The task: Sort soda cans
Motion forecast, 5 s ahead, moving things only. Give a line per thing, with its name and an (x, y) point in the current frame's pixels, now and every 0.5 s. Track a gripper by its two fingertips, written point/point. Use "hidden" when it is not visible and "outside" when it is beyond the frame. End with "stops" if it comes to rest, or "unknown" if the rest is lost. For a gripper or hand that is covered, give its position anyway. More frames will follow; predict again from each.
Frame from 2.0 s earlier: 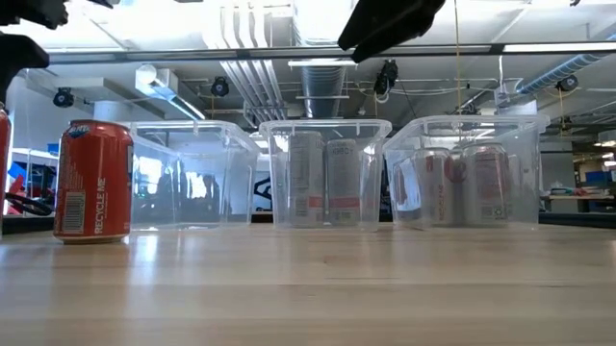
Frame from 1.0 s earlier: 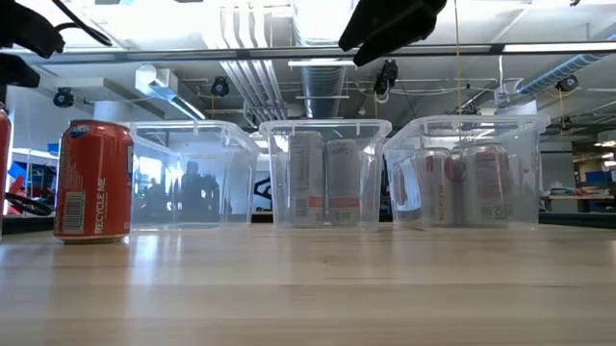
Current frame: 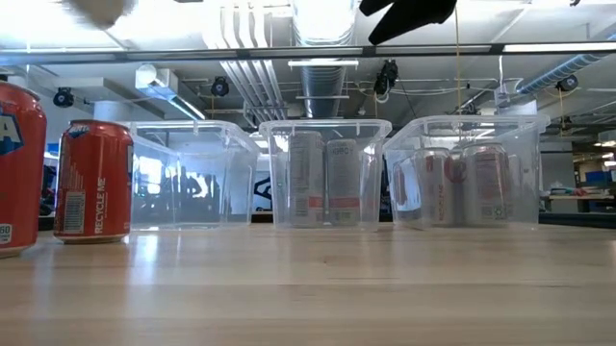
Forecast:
tall white can with red band: (92, 0) (262, 17) (314, 51) (332, 80) (328, 119) (331, 153) (334, 170) (335, 176) (338, 178) stops
robot's left gripper: outside outside (311, 38)/(303, 31) (315, 60)/(307, 54) (315, 92)/(307, 89) (324, 120)/(316, 119) (329, 135)/(322, 135) (332, 143)/(325, 143) (332, 142)/(325, 142) (325, 116)/(321, 113) (282, 36)/(274, 16)
robot's right gripper: (363, 15)/(372, 41) (396, 40)/(405, 64) (440, 75)/(445, 97) (460, 106)/(461, 121) (458, 108)/(461, 122) (458, 109)/(461, 122) (451, 104)/(455, 121) (445, 95)/(447, 116) (442, 91)/(444, 114) (443, 91)/(443, 114) (442, 107)/(443, 122)

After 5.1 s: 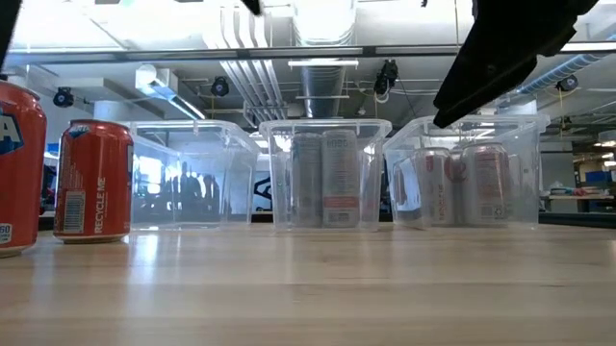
orange Fanta can: (93, 182) (93, 182) (93, 182) (93, 182) (104, 159) (114, 137) (134, 125) (169, 128) (203, 132) (203, 167) (199, 181)
robot's left gripper: (264, 19)/outside (128, 29)/(135, 1) (90, 79)/(111, 67) (75, 107)/(106, 104) (86, 155)/(120, 154) (87, 161)/(110, 160) (145, 77)/(151, 57) (200, 19)/(215, 7) (192, 117)/(215, 116) (195, 154)/(218, 156) (189, 169)/(214, 173)
robot's right gripper: (439, 109)/(440, 124) (426, 96)/(422, 115) (421, 74)/(415, 103) (423, 75)/(416, 104) (432, 84)/(422, 112) (431, 87)/(422, 114) (431, 88)/(422, 114) (433, 96)/(427, 122) (424, 83)/(420, 116) stops

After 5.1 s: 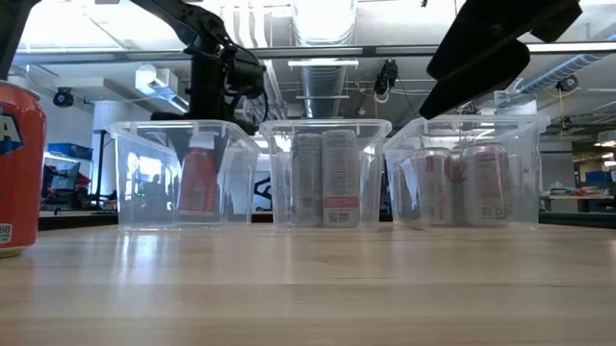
orange Fanta can: (198, 183) (192, 186) (186, 190) stops
orange Fanta can: (4, 169) (4, 169) (4, 169) (4, 169) (4, 169) (4, 169) (4, 168) (1, 169) (0, 169) (0, 168) (16, 123)
robot's left gripper: (187, 170)/(213, 173) (184, 170)/(217, 174) (195, 152)/(223, 155) (190, 76)/(215, 73) (79, 32)/outside (10, 47)/outside (3, 108)/outside (4, 88)/outside (3, 116)/outside outside (14, 134)/outside
robot's right gripper: (430, 79)/(423, 115) (440, 75)/(429, 113) (441, 76)/(430, 113) (444, 80)/(430, 114) (444, 84)/(426, 112) (450, 91)/(433, 118) (448, 90)/(434, 119) stops

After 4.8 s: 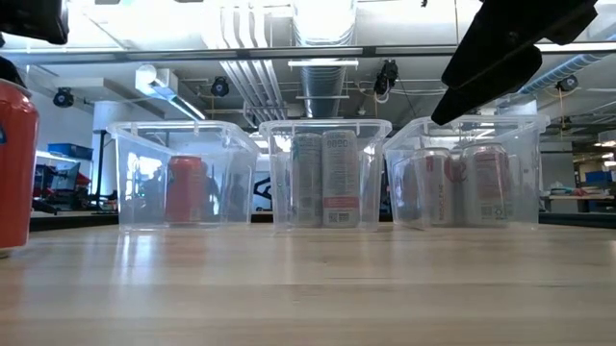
orange Fanta can: (0, 168) (120, 68) (193, 74) (203, 129) (214, 150) (221, 164) (219, 179) (218, 191) stops
robot's left gripper: outside (130, 27)/outside (188, 74)/(210, 70) (194, 127)/(218, 124) (215, 141)/(228, 138) (226, 166)/(231, 165) (227, 184)/(234, 184) (223, 180)/(231, 182) (225, 168)/(233, 168) (197, 102)/(202, 83) (40, 19)/outside
robot's right gripper: (445, 87)/(436, 120) (446, 89)/(437, 121) (457, 115)/(450, 141) (469, 125)/(458, 148) (468, 123)/(459, 148) (467, 123)/(459, 149) (467, 123)/(459, 149) (467, 123)/(459, 149) (467, 123)/(460, 149) (457, 128)/(449, 148) (427, 110)/(426, 137)

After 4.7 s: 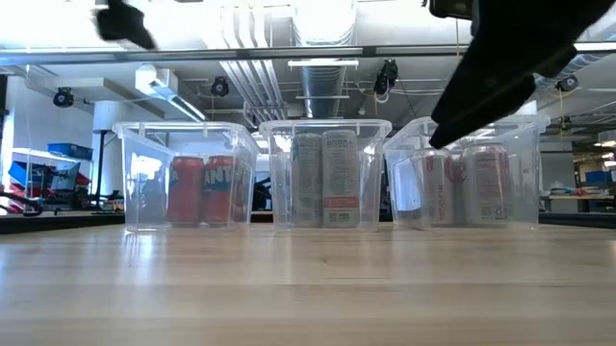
robot's left gripper: (163, 57)/(166, 19) outside outside outside outside outside outside outside outside outside outside
robot's right gripper: (440, 126)/(438, 146) (428, 111)/(424, 136) (430, 116)/(420, 136) (433, 118)/(423, 137) (455, 111)/(436, 135) (464, 109)/(442, 135) (466, 110)/(443, 136) (475, 108)/(448, 135) (483, 106)/(452, 134) (500, 99)/(463, 133) (551, 83)/(491, 128)

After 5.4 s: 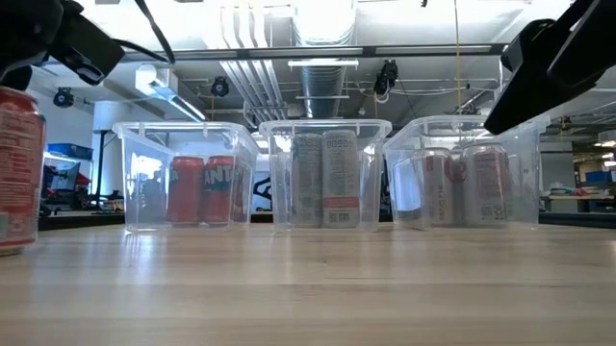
orange Fanta can: (3, 170) (7, 170) (6, 170) (64, 150) (122, 130) (170, 121) (178, 156) (176, 175) (176, 182) (176, 188) (176, 188)
robot's left gripper: outside outside outside (18, 67)/(13, 41) (160, 34)/(183, 19) (156, 112)/(178, 110) (167, 147)/(185, 147) (164, 164)/(183, 167) (161, 164)/(187, 169) (168, 142)/(192, 145) (182, 47)/(200, 21)
robot's right gripper: (551, 84)/(491, 129) (551, 84)/(492, 129) (550, 84)/(492, 129) (555, 82)/(493, 128) (465, 83)/(440, 115) (452, 118)/(439, 136) (444, 125)/(435, 141) (448, 128)/(436, 143) (456, 129)/(441, 146) (458, 127)/(440, 143) (455, 128)/(434, 140)

